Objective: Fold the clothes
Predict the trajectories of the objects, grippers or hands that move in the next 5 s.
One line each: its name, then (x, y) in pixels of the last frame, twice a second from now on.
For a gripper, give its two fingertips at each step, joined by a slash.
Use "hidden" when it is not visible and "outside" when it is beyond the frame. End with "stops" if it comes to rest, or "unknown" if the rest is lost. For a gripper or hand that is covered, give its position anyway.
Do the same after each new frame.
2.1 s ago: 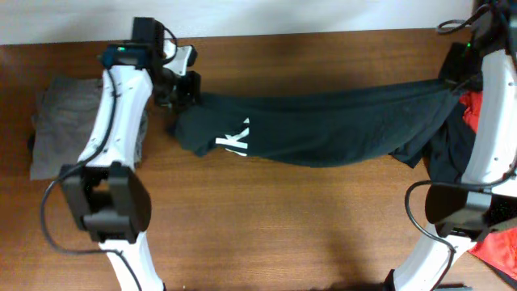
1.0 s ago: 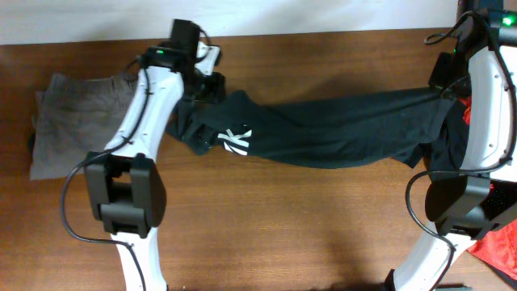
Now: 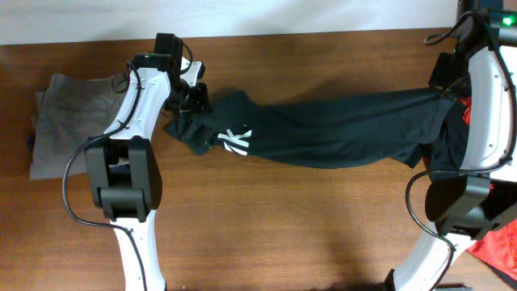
robot's left gripper: (196, 109)/(209, 108) (202, 111)/(213, 111) (212, 117)/(212, 117) (167, 121)/(183, 113) (183, 122)/(198, 114) (187, 120)/(202, 112) (195, 122)/(207, 115) (193, 111)/(205, 104) (188, 122)/(201, 114) (198, 116)/(209, 111) (201, 109)/(204, 107)

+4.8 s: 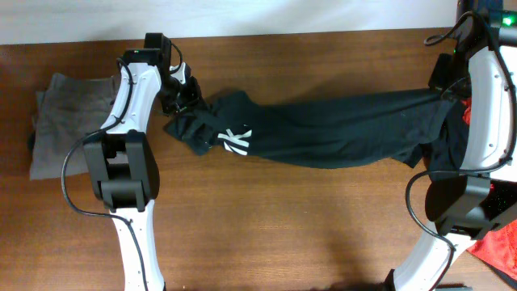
dark green Nike T-shirt: (313, 131) (307, 123) (301, 116) (291, 106) (284, 104) (289, 115) (288, 71) (284, 49) (275, 66) (267, 114) (279, 102)
robot's left gripper: (198, 112)/(207, 107) (202, 104)/(202, 104) (165, 39)/(165, 39) (78, 13)/(78, 13) (33, 42)/(33, 42) (66, 48)/(66, 48) outside outside outside outside outside
robot's right gripper: (455, 95)/(455, 95) (455, 95)/(455, 95) (455, 83)/(455, 83) (514, 51)/(514, 52) outside (483, 54)/(483, 54) (457, 3)/(457, 3) (483, 26)/(483, 26) outside outside (474, 16)/(474, 16)

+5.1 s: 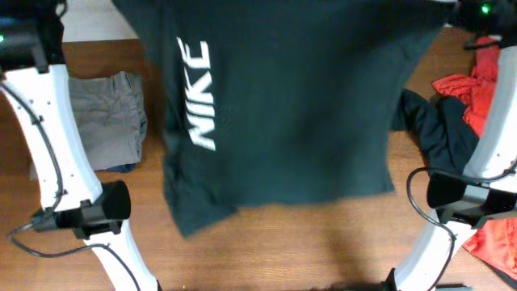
dark green Nike T-shirt: (281, 97) (271, 15) (291, 83) (288, 94) (285, 105) (282, 114) (277, 121) (277, 118) (278, 113) stops
robot's left gripper: outside outside (158, 84)/(158, 84) (168, 155)/(168, 155) (142, 161)/(142, 161) (142, 194)/(142, 194) (138, 178)/(138, 178) (152, 137)/(152, 137) (158, 104)/(158, 104) (162, 96)/(162, 96) (165, 102)/(165, 102)
robot's right gripper: (464, 7)/(464, 7) (515, 18)/(515, 18) (442, 116)/(442, 116) (431, 142)/(431, 142) (436, 150)/(436, 150) (439, 178)/(439, 178) (440, 170)/(440, 170) (437, 120)/(437, 120) (424, 116)/(424, 116) (417, 111)/(418, 111) (407, 104)/(408, 104)

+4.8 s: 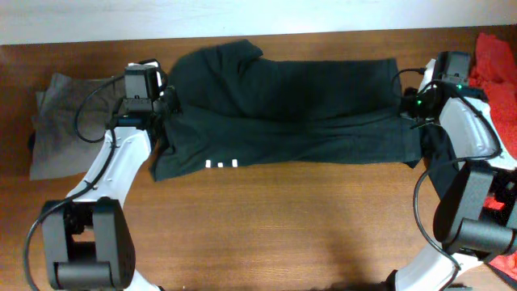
dark green Nike T-shirt: (279, 112) (279, 112) (279, 112) (279, 112) (279, 113) (283, 115) (286, 118) (279, 132) (273, 145) stops
crumpled dark navy garment: (446, 150) (446, 150) (446, 150) (446, 151) (447, 152) (448, 155) (448, 155) (449, 158) stops
robot's left gripper: (163, 98)/(163, 98) (157, 99)/(171, 95) (155, 151)/(190, 143) (169, 169)/(177, 168) (162, 174)/(162, 174) (153, 178)/(168, 175) (165, 180)/(165, 180) (152, 199)/(152, 199) (137, 214)/(137, 214) (133, 191)/(140, 188) (132, 163)/(153, 155)
robot's right gripper: (409, 108)/(410, 109) (403, 102)/(414, 105) (395, 133)/(414, 137) (397, 142)/(416, 147) (394, 159)/(407, 162) (403, 171)/(412, 173) (408, 174)/(416, 176) (409, 185)/(412, 185) (406, 189)/(409, 190) (405, 165)/(418, 169) (406, 147)/(430, 154)

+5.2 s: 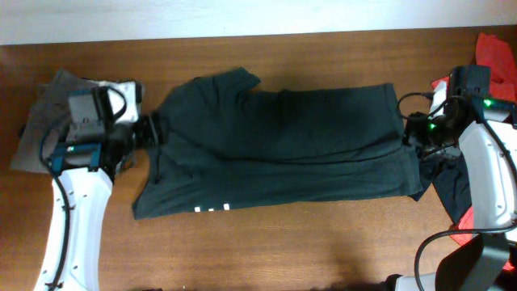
robot's left gripper: (139, 127)/(166, 122) (165, 63)/(190, 63) (189, 75)/(210, 76) (193, 84)/(212, 84) (197, 88)/(208, 88) (193, 74)/(212, 75) (194, 77)/(211, 79) (207, 82)/(208, 82) (201, 77)/(201, 77) (193, 82)/(194, 82) (193, 83)/(193, 83)
robot's right gripper: (403, 138)/(428, 145) (404, 87)/(443, 96) (400, 89)/(438, 98) (400, 89)/(438, 97) (400, 89)/(439, 96) (400, 89)/(439, 96) (400, 89)/(439, 96) (403, 89)/(436, 96) (410, 74)/(437, 79) (398, 61)/(427, 66) (387, 82)/(412, 88)

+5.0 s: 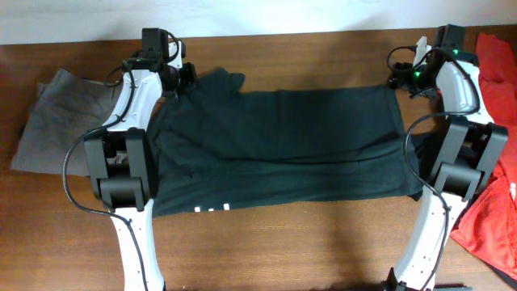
dark green Nike T-shirt: (273, 147) (273, 147) (273, 147) (273, 147) (273, 147) (273, 147) (269, 117) (269, 131) (270, 139) (271, 145) (271, 145)
robot's left gripper: (193, 83)/(193, 83) (194, 84)/(195, 84) (194, 84)/(195, 84) (194, 84)/(195, 84) (194, 84)/(195, 84) (194, 84)/(195, 84) (173, 55)/(173, 55) (177, 93)/(177, 93) (171, 118)/(171, 118) (173, 125)/(173, 124) (170, 133)/(170, 133)
robot's right gripper: (387, 82)/(412, 88) (380, 80)/(405, 85) (378, 79)/(400, 83) (379, 84)/(397, 87) (379, 85)/(392, 88) (385, 87)/(385, 87) (399, 59)/(399, 59) (396, 85)/(396, 85) (407, 108)/(407, 108) (410, 119)/(411, 119) (410, 120)/(411, 120)

